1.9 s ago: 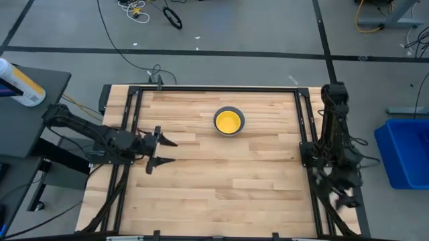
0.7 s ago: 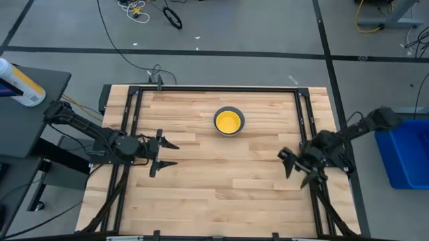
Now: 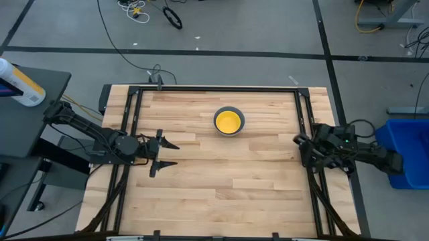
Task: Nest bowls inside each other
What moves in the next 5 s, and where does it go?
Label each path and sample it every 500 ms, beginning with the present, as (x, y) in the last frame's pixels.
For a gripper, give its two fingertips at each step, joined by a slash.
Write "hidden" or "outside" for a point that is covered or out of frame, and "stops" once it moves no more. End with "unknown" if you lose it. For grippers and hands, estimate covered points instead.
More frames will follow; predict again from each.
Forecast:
robot's left gripper: (179, 149)/(178, 163) (179, 149)/(178, 163) (179, 149)/(178, 163) (179, 149)/(177, 163) (179, 149)/(177, 163) (179, 149)/(177, 163) (179, 149)/(177, 163) (178, 147)/(177, 161) (168, 159)/(162, 172) (168, 148)/(164, 161) (171, 140)/(169, 153)
robot's right gripper: (316, 173)/(305, 165) (281, 146)/(276, 137) (269, 126)/(269, 118) (267, 118)/(270, 111) (265, 126)/(269, 118) (264, 140)/(266, 129) (265, 145)/(265, 134) stops

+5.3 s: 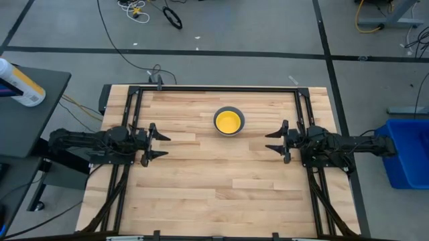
robot's right gripper: (265, 145)/(265, 136) (266, 151)/(265, 141) (265, 140)/(268, 129) (264, 144)/(266, 132) (264, 145)/(265, 135) (265, 154)/(264, 145) (265, 151)/(264, 143) (269, 148)/(269, 138) stops

